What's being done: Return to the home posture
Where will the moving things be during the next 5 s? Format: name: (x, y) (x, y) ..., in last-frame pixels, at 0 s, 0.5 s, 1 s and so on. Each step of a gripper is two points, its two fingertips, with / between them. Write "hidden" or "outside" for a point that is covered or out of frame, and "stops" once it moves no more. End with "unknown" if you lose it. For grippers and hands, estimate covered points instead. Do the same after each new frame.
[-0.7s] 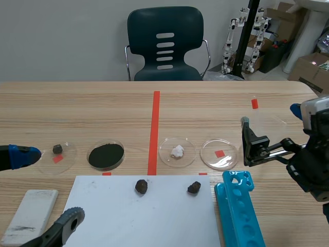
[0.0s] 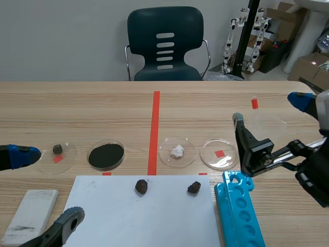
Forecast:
robot's right gripper: (241, 116)/(295, 97) (228, 116)/(290, 83) (213, 207)/(270, 150) (212, 222)/(268, 163) stops

